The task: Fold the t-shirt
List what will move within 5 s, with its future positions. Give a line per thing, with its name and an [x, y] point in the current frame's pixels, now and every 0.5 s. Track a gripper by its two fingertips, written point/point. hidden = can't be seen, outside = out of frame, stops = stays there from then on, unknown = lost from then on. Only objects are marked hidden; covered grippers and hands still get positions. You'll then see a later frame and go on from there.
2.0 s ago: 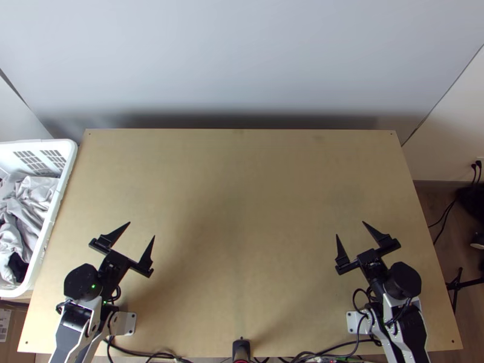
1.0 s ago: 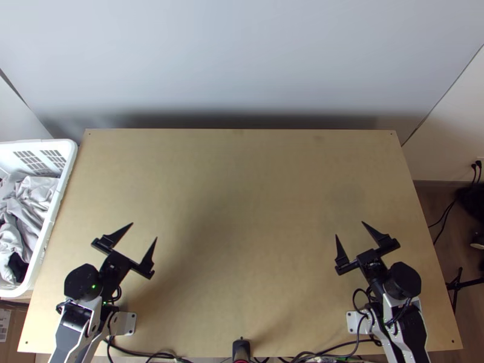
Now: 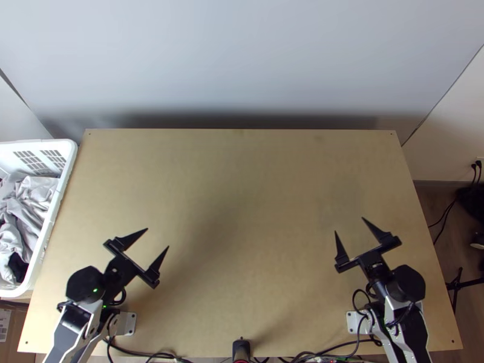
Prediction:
robot's left gripper: [149, 229]/[171, 249] [132, 211]/[159, 227] [133, 193]/[160, 204] [71, 169]/[101, 160] outside/[14, 193] outside outside/[9, 244] [5, 258]/[26, 241] [6, 247]/[27, 232] [8, 243]/[29, 229] [19, 230]/[20, 229]
robot's right gripper: [332, 233]/[360, 217] [348, 215]/[384, 202] [358, 181]/[397, 168] [342, 156]/[377, 143] [321, 151]/[353, 137] [310, 152]/[340, 138] [308, 159]/[337, 143] [306, 162]/[334, 145] [306, 166]/[334, 148] [307, 164]/[336, 147] [308, 161]/[337, 144]

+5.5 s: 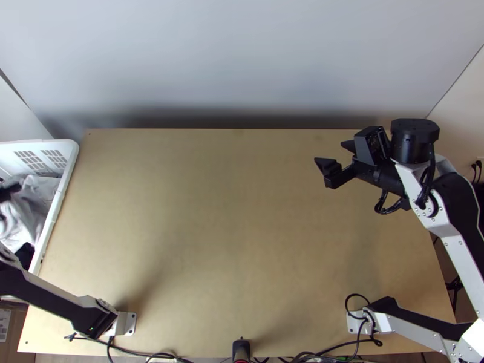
light grey t-shirt: [24, 210] [42, 188] [130, 176] [181, 193] [191, 198] [197, 199] stops
robot's left gripper: [11, 194]/[11, 193] [30, 128]/[30, 128] [120, 118]/[121, 118] [212, 152]/[212, 153] [272, 181]/[272, 181] [271, 158]/[284, 175] [219, 132]/[238, 149] [144, 144]/[164, 149] [109, 180]/[127, 178] [95, 197]/[113, 197] [99, 192]/[117, 193]
robot's right gripper: [309, 159]/[338, 142] [310, 165]/[338, 148] [304, 175]/[330, 158] [300, 179]/[326, 162] [311, 177]/[339, 161] [324, 177]/[354, 161] [322, 173]/[352, 158] [319, 174]/[349, 161] [317, 176]/[346, 163] [315, 177]/[344, 164] [315, 180]/[344, 166]

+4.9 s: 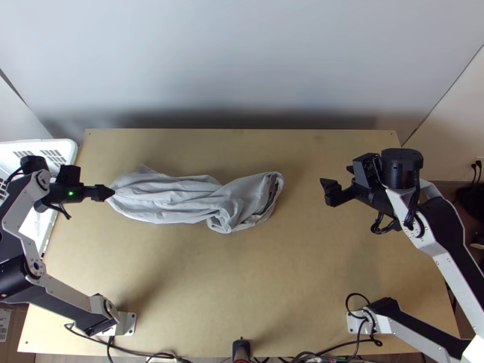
robot's left gripper: [97, 193]/[116, 194] [104, 190]/[119, 191] [109, 189]/[114, 189] [104, 194]/[118, 193] [110, 192]/[110, 192] [110, 191]/[110, 191] [115, 186]/[115, 186] [120, 182]/[120, 182] [123, 182]/[123, 182] [124, 182]/[124, 182] [127, 182]/[127, 182]
robot's right gripper: [315, 180]/[344, 166] [316, 181]/[345, 167] [317, 180]/[346, 166] [318, 179]/[347, 165] [320, 178]/[349, 165] [310, 191]/[336, 179] [284, 203]/[305, 193] [257, 206]/[276, 197] [262, 210]/[277, 191] [268, 211]/[276, 185] [262, 213]/[267, 186]

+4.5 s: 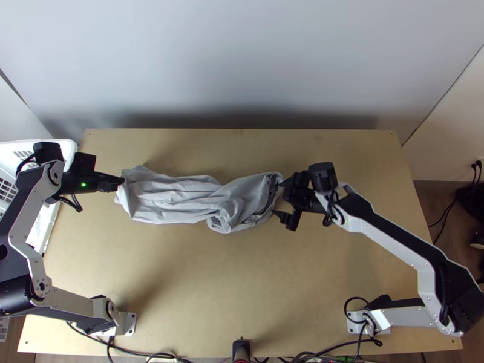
light grey t-shirt: [200, 200] [200, 200] [200, 200] [200, 200] [200, 200] [200, 197] [207, 194] [214, 191] [219, 191] [224, 194] [229, 199]
robot's left gripper: [124, 182]/[124, 182] [127, 182]/[127, 182] [126, 181]/[126, 181] [125, 181]/[125, 181] [123, 180]/[123, 180] [121, 173]/[121, 173] [132, 162]/[132, 162] [129, 155]/[129, 155] [98, 139]/[98, 139] [69, 142]/[69, 142] [41, 149]/[41, 149]
robot's right gripper: [268, 211]/[276, 185] [262, 213]/[267, 186] [260, 203]/[266, 181] [261, 190]/[263, 183] [266, 181]/[266, 180] [270, 170]/[270, 170] [287, 159]/[287, 159] [313, 149]/[313, 149] [331, 148]/[331, 148] [376, 124]/[376, 124] [429, 123]/[429, 123]

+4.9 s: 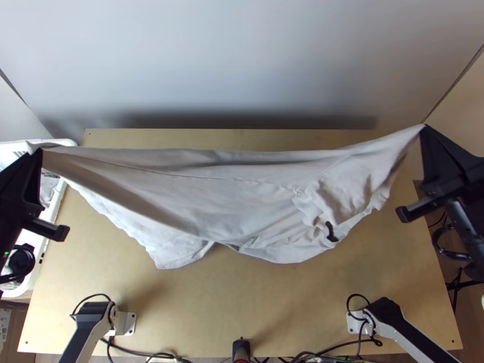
light grey t-shirt: [228, 196] [234, 209] [240, 223] [246, 236] [242, 240] [238, 244] [233, 242] [236, 239] [241, 234] [242, 224] [243, 209]
robot's left gripper: [45, 145]/[45, 145] [33, 175]/[33, 175] [55, 191]/[55, 191] [49, 181]/[49, 181] [29, 187]/[29, 187] [58, 201]/[58, 201] [82, 191]/[82, 191] [119, 174]/[119, 174] [144, 167]/[144, 167] [144, 150]/[144, 150] [149, 144]/[149, 144]
robot's right gripper: [419, 121]/[419, 121] [462, 147]/[462, 147] [453, 180]/[453, 180] [437, 171]/[437, 171] [471, 171]/[471, 171] [431, 182]/[431, 182] [378, 181]/[378, 181] [344, 172]/[344, 172] [328, 158]/[328, 158] [331, 138]/[331, 138] [334, 127]/[334, 127]

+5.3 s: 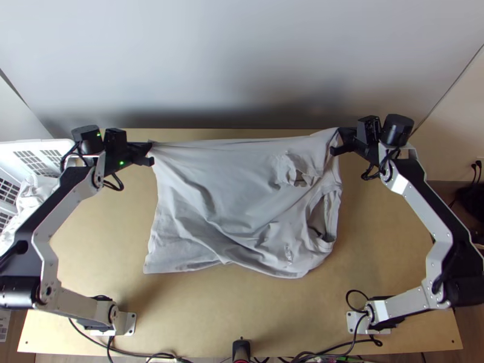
light grey t-shirt: [246, 203] [247, 200] [245, 195] [244, 190] [243, 191] [241, 197] stops
robot's left gripper: [151, 146]/[151, 146] [156, 147]/[156, 147] [157, 140]/[157, 140] [157, 134]/[157, 134] [158, 136]/[158, 136] [147, 135]/[166, 140] [151, 144]/[171, 152] [159, 159]/[178, 170] [163, 162]/[182, 174] [166, 161]/[184, 174] [167, 157]/[185, 170]
robot's right gripper: [336, 127]/[336, 127] [335, 127]/[335, 127] [331, 122]/[331, 122] [326, 115]/[326, 115] [323, 111]/[323, 111] [319, 109]/[339, 105] [328, 132]/[353, 129] [325, 196]/[348, 189] [322, 239]/[343, 229] [306, 251]/[322, 238] [306, 238]/[309, 235]

